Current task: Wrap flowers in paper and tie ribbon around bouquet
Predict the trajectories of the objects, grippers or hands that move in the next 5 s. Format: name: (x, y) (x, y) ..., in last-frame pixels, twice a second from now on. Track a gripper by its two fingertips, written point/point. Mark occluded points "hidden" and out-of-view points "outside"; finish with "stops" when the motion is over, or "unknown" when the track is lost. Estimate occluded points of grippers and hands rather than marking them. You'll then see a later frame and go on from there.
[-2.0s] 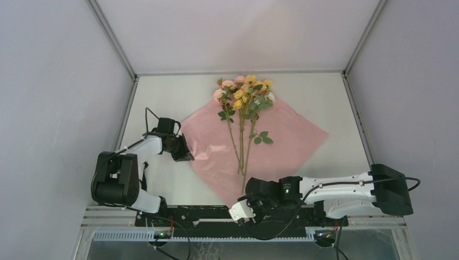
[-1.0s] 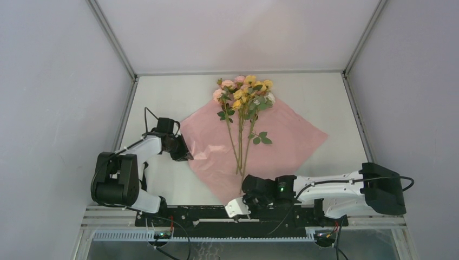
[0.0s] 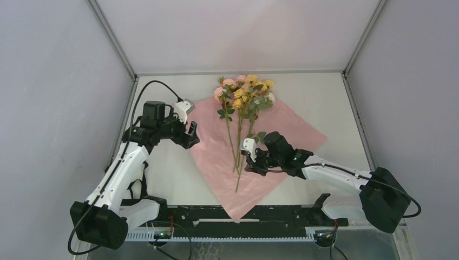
pink and purple wrapping paper: (244, 145) (244, 145) (244, 145) (245, 145) (245, 144) (244, 143) (244, 140) (244, 138) (244, 136) stops
robot's left gripper: (187, 131)/(199, 140) (187, 148)/(192, 164) (214, 181)/(208, 198) (227, 187)/(221, 198) (225, 195)/(225, 195) (225, 189)/(225, 189) (221, 185)/(221, 185) (220, 183)/(220, 183) (218, 176)/(219, 186) (220, 168)/(221, 180) (223, 177)/(223, 177)
robot's right gripper: (245, 170)/(245, 170) (243, 174)/(244, 172) (250, 174)/(250, 174) (247, 179)/(247, 179) (247, 180)/(247, 180) (248, 173)/(251, 171) (246, 183)/(255, 177) (243, 191)/(248, 187) (250, 183)/(250, 183) (252, 173)/(252, 173) (258, 175)/(258, 175)

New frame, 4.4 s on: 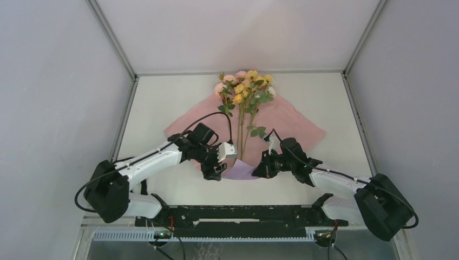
robot's left gripper: (219, 167)/(220, 179) (223, 178)/(223, 178) (223, 177)/(223, 177) (219, 179)/(219, 179) (219, 178)/(219, 178) (215, 171)/(218, 177) (228, 172)/(229, 179) (216, 173)/(216, 177) (204, 174)/(204, 178) (223, 170)/(223, 172) (228, 175)/(228, 176)
robot's right gripper: (252, 173)/(252, 173) (257, 175)/(257, 175) (259, 176)/(259, 176) (263, 171)/(266, 170) (251, 174)/(251, 174) (254, 174)/(254, 174) (253, 173)/(253, 173) (254, 172)/(254, 172) (256, 172)/(256, 172) (256, 172)/(256, 172) (258, 176)/(258, 176)

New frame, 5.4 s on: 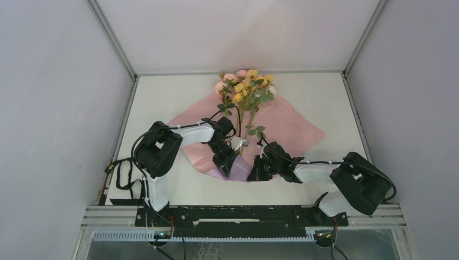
pink and purple wrapping paper: (244, 134) (244, 134) (244, 134) (244, 134) (244, 134) (244, 134) (244, 134) (244, 134) (244, 134) (243, 133) (235, 130)
robot's left gripper: (227, 176)/(228, 177) (227, 176)/(228, 176) (227, 176)/(228, 177) (227, 176)/(228, 176) (227, 175)/(228, 176) (226, 170)/(228, 173) (237, 165)/(239, 168) stops
robot's right gripper: (247, 179)/(247, 179) (268, 179)/(268, 179) (268, 180)/(275, 184) (258, 176)/(265, 181) (266, 178)/(266, 178) (268, 175)/(268, 175) (268, 172)/(268, 172) (256, 178)/(267, 183) (255, 173)/(263, 179) (262, 174)/(262, 174) (251, 161)/(251, 161)

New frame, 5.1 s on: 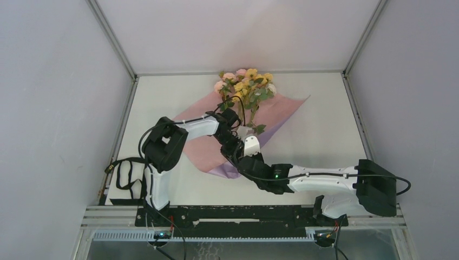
pink and purple wrapping paper: (232, 129) (242, 132) (243, 133) (234, 130) (226, 128) (221, 126) (221, 127) (221, 127) (220, 129) (216, 135) (215, 137)
pink and yellow flower bunch: (245, 104) (245, 104) (245, 104) (244, 104) (243, 104) (242, 104) (242, 104) (242, 104) (240, 106) (236, 109) (235, 110)
robot's left gripper: (236, 165)/(238, 167) (236, 165)/(238, 166) (236, 165)/(238, 166) (235, 165)/(238, 166) (234, 164)/(237, 165) (221, 147)/(225, 147) (206, 137)/(214, 132) (226, 138)/(229, 136) (222, 136)/(222, 136) (218, 142)/(218, 142) (218, 144)/(218, 144)
robot's right gripper: (248, 159)/(248, 159) (248, 173)/(260, 173) (246, 167)/(254, 169) (252, 167)/(252, 167) (243, 165)/(243, 165) (239, 168)/(239, 168) (238, 168)/(238, 168) (238, 168)/(238, 168) (239, 171)/(240, 169) (234, 181)/(237, 174) (241, 162)/(241, 162)

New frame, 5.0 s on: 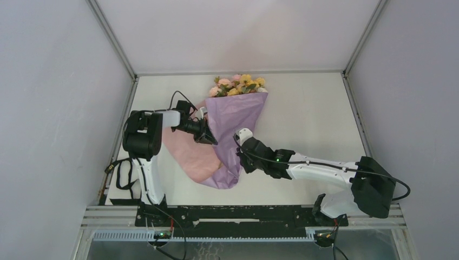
robot's right gripper: (241, 163)/(241, 163) (228, 180)/(228, 180) (227, 188)/(227, 188) (244, 165)/(254, 163) (248, 142)/(257, 145) (252, 136)/(252, 136) (270, 124)/(270, 124) (233, 146)/(233, 146) (231, 185)/(231, 185) (235, 193)/(235, 193) (234, 190)/(234, 190)

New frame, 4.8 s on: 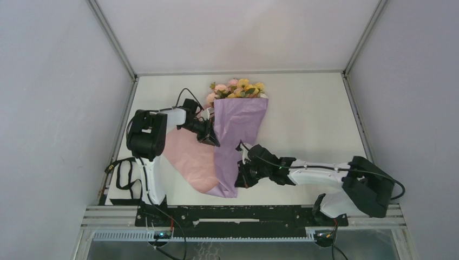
robot's right gripper: (235, 186)/(235, 186) (235, 190)/(235, 190) (237, 145)/(237, 145) (256, 141)/(256, 141) (234, 158)/(234, 158) (255, 166)/(255, 166) (241, 176)/(241, 176) (238, 186)/(238, 186) (222, 194)/(222, 194) (214, 197)/(214, 197) (205, 194)/(205, 194)

